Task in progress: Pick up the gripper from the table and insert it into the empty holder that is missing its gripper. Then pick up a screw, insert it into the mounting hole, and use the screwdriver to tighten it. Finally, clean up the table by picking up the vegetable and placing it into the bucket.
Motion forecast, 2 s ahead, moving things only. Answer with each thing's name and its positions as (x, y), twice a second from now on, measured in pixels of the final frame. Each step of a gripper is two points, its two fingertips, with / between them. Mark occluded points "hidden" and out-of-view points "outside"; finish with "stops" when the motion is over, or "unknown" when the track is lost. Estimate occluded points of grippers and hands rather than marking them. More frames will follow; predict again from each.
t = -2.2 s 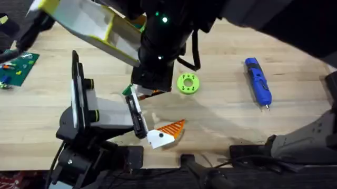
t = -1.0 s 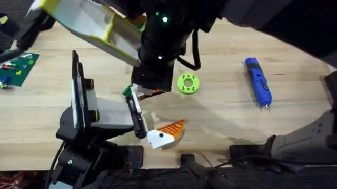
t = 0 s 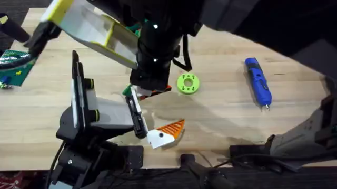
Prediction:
right gripper: (147, 92)/(150, 81) (147, 93)/(151, 80) (146, 104)/(153, 68) (159, 85)/(173, 51) (173, 66)/(194, 34)

